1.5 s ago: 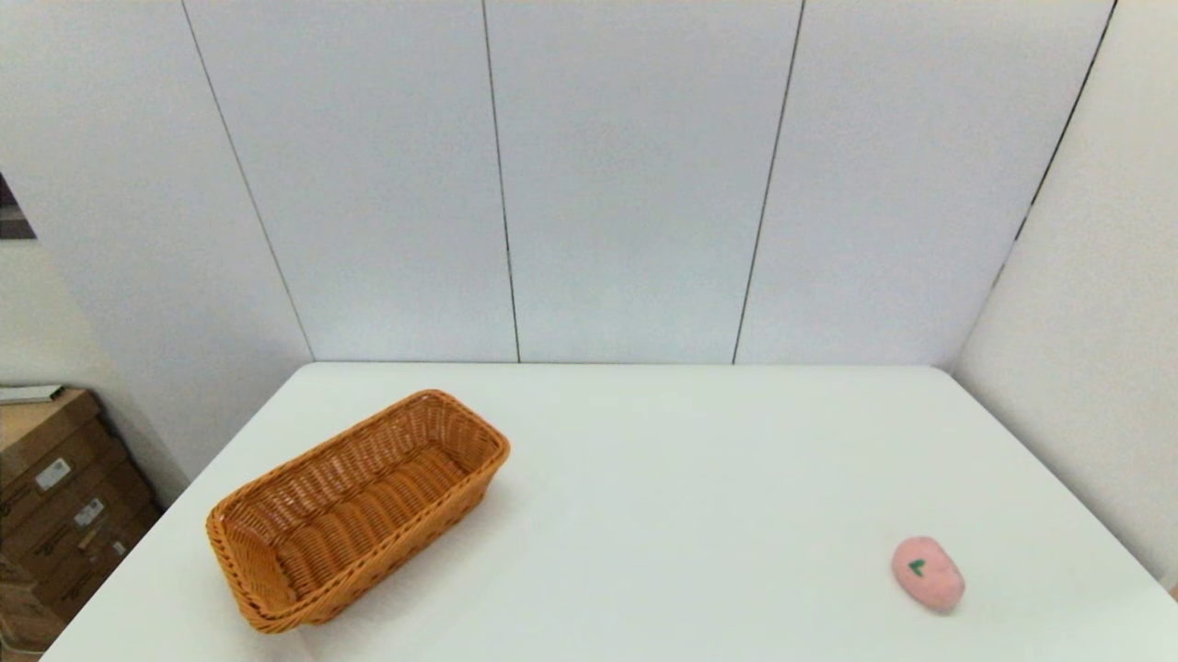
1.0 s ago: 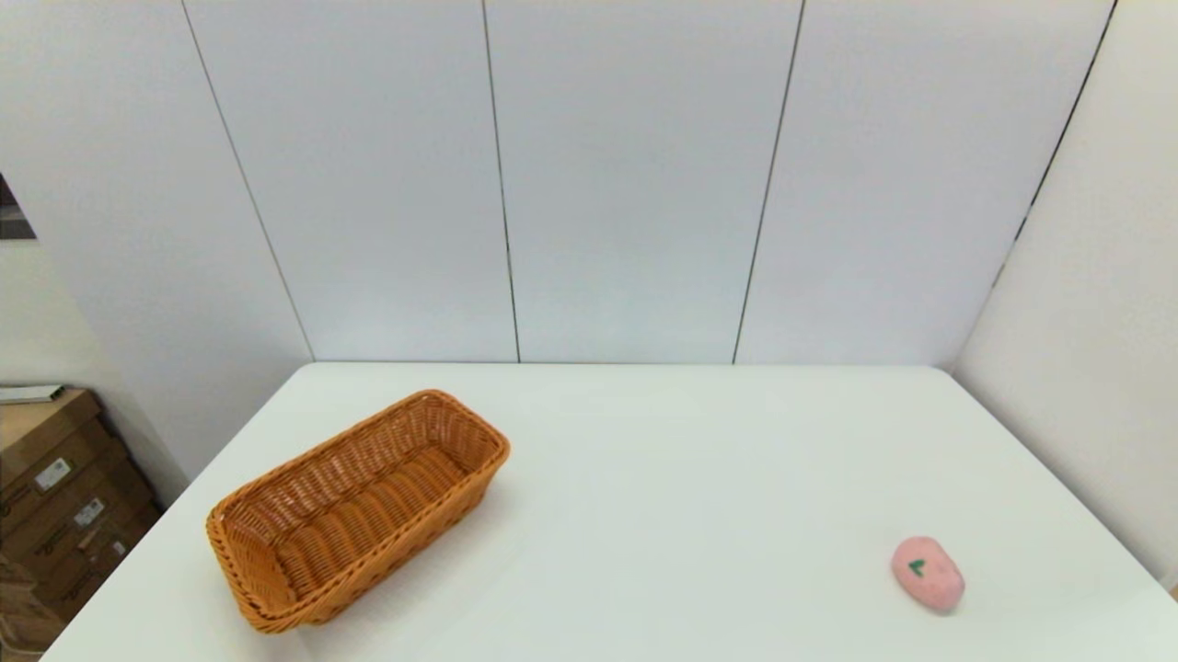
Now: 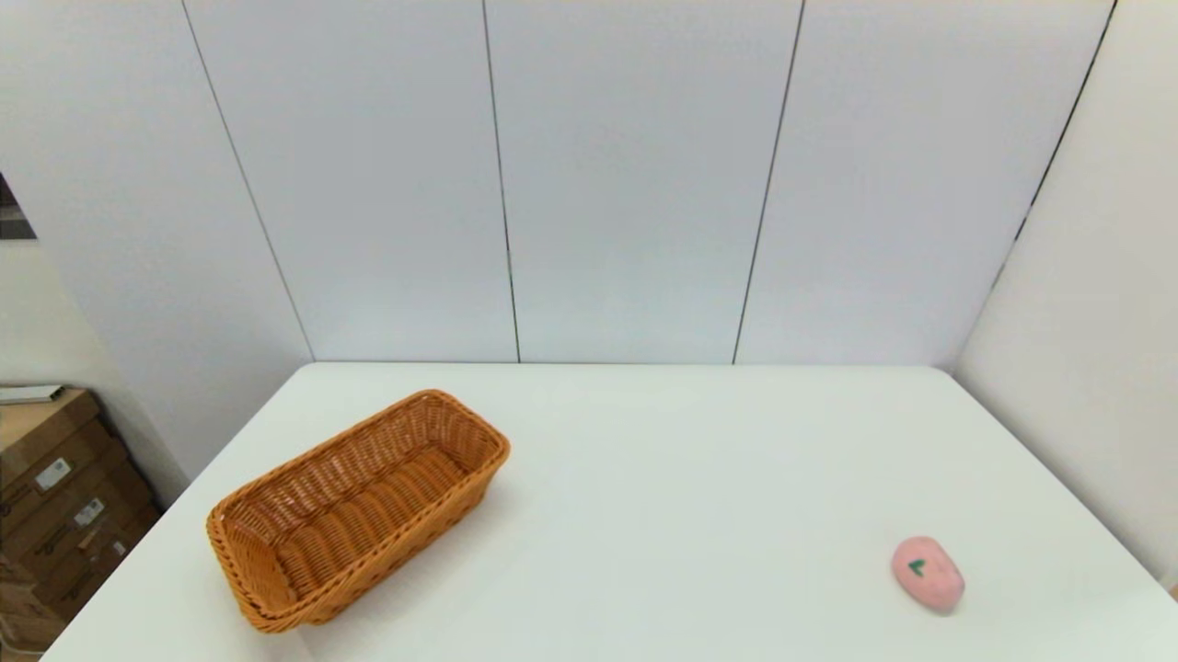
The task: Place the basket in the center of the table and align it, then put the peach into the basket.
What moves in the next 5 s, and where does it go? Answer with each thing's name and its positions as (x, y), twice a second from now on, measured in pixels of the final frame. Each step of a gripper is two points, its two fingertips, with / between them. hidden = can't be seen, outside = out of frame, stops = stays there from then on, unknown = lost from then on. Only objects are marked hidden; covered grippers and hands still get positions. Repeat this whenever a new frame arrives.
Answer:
brown wicker basket: (359, 509) (359, 509) (359, 509) (359, 509) (359, 509) (359, 509) (358, 508) (358, 502) (391, 496) (510, 490) (592, 505)
robot's left gripper: outside outside/(119, 503) (132, 625)/(249, 529) (201, 647)/(303, 552) (190, 645)/(280, 551) (196, 649)/(284, 557) (224, 621)/(274, 569) (248, 597)/(260, 585) (284, 551)/(295, 541) (384, 518)/(396, 510) (471, 511)/(482, 507)

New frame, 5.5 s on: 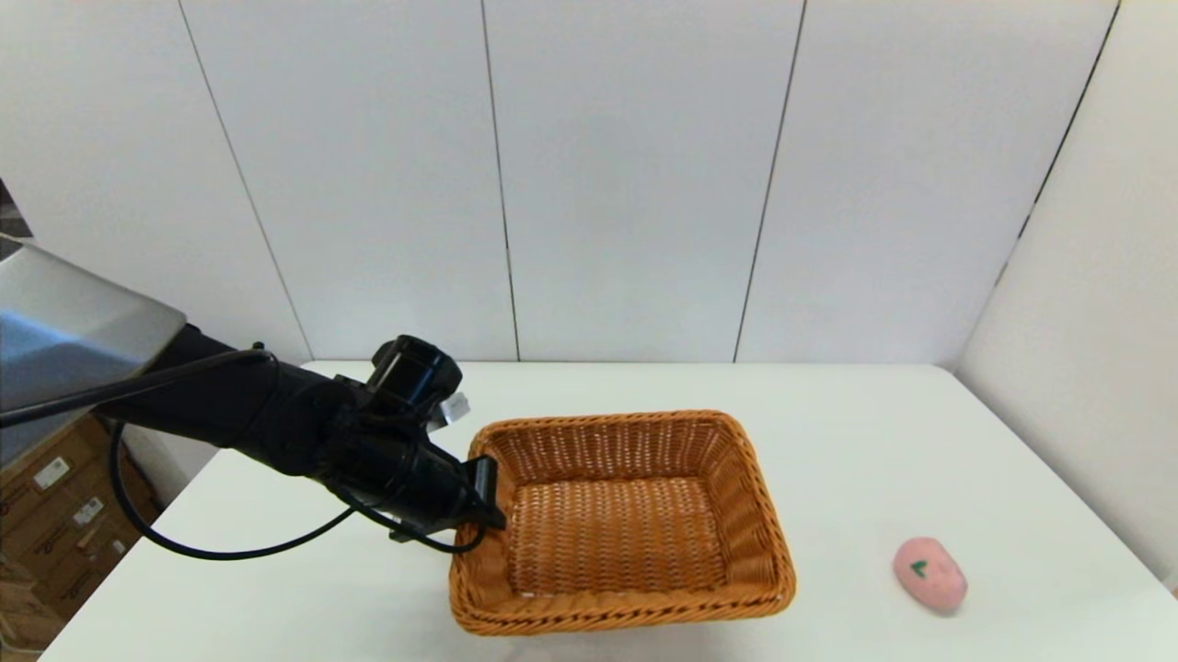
brown wicker basket: (620, 524) (627, 536) (634, 550) (636, 552) (635, 549) stops
robot's left gripper: (499, 524)/(508, 521) (506, 534)/(516, 532) (515, 546)/(525, 543) (515, 551)/(525, 548) (516, 547)/(525, 545) (503, 554)/(534, 545) (482, 528)/(539, 510) (422, 449)/(495, 424) (225, 350)/(328, 334) outside/(67, 348) outside

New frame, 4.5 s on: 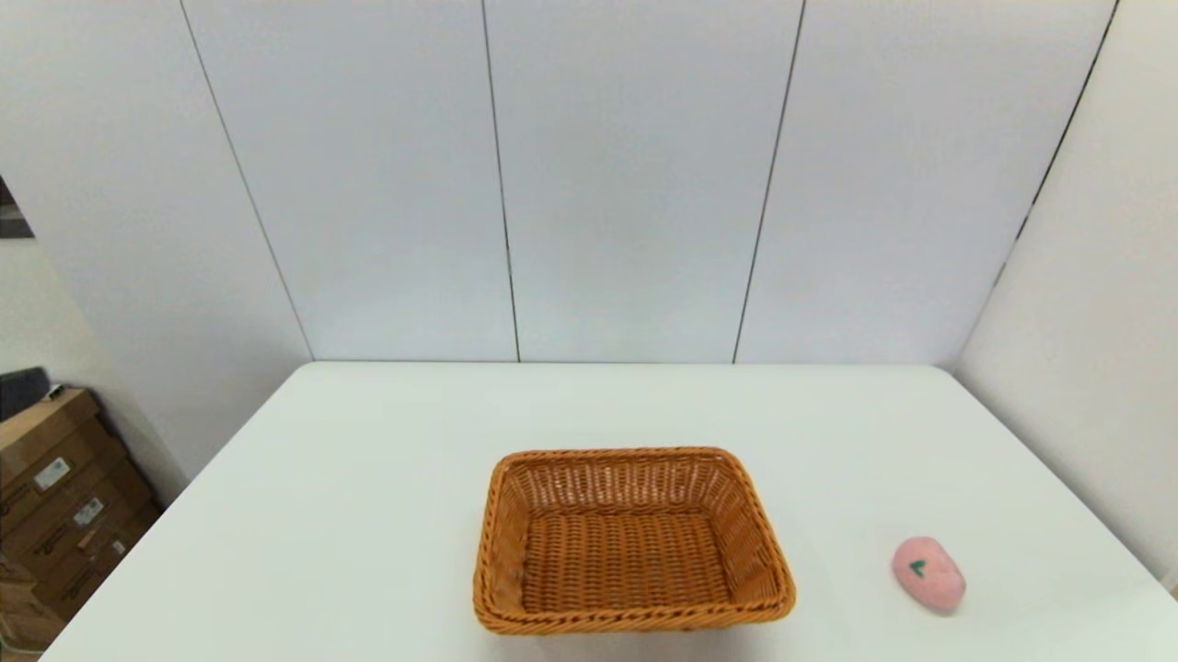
robot's left gripper: outside/(48, 359) outside outside outside outside outside outside stops
robot's right gripper: outside outside outside outside outside outside (847, 514)/outside outside (997, 613)/(1104, 599) (922, 579)/(1014, 575) (912, 591)/(1001, 589)

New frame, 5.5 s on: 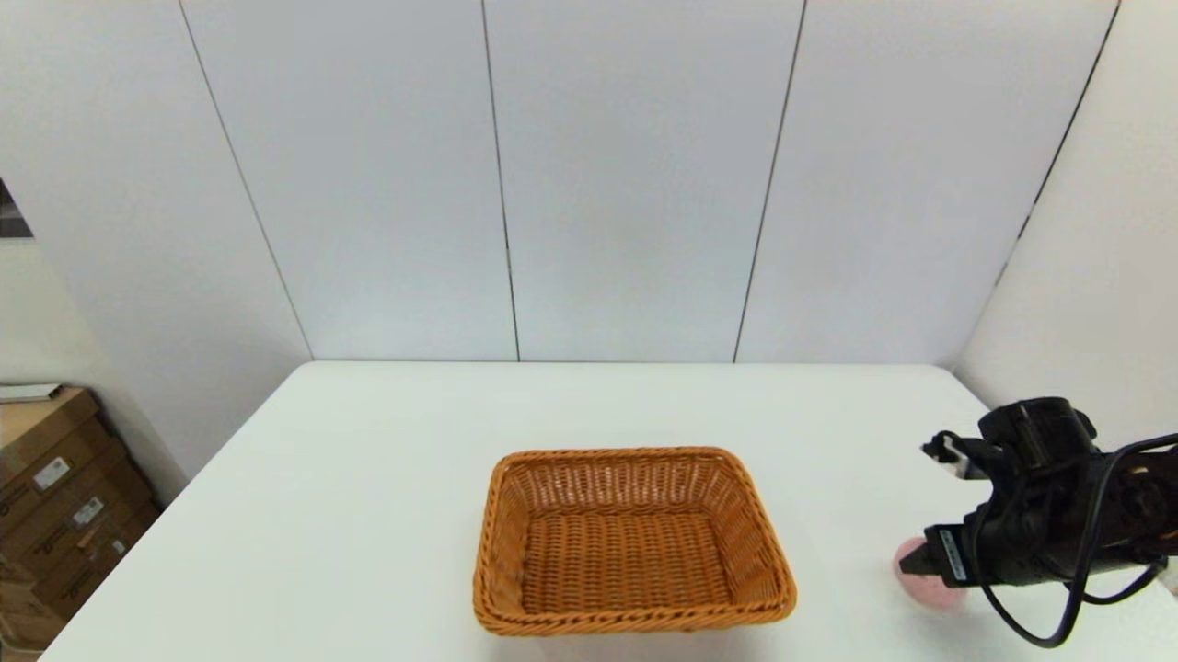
pink peach: (928, 574) (930, 575) (906, 523) (815, 457) (706, 474) (667, 516) (653, 560) stops
robot's right gripper: (908, 584)/(971, 583) (930, 588)/(933, 588) (916, 546)/(920, 546) (830, 461)/(833, 460) (700, 482)/(703, 480) (653, 503)/(656, 501) (631, 511)/(673, 481) (690, 435)/(755, 406) (918, 405)/(1014, 369) outside outside

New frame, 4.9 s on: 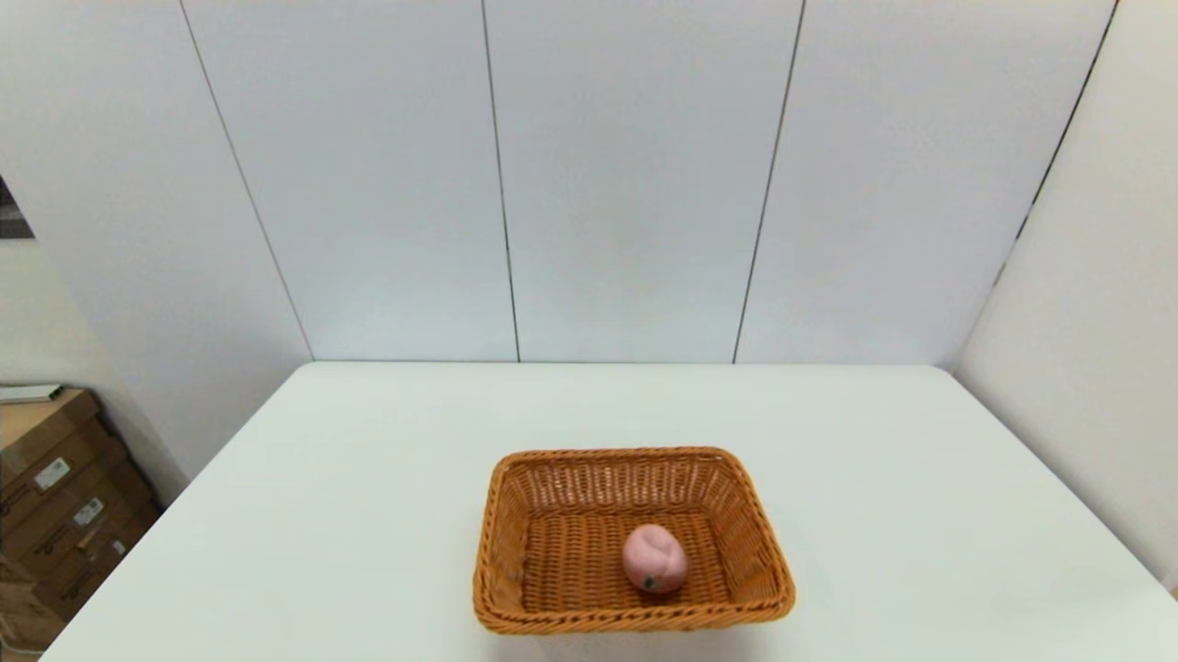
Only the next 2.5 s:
robot's right gripper: (934, 315)/outside outside outside outside outside outside

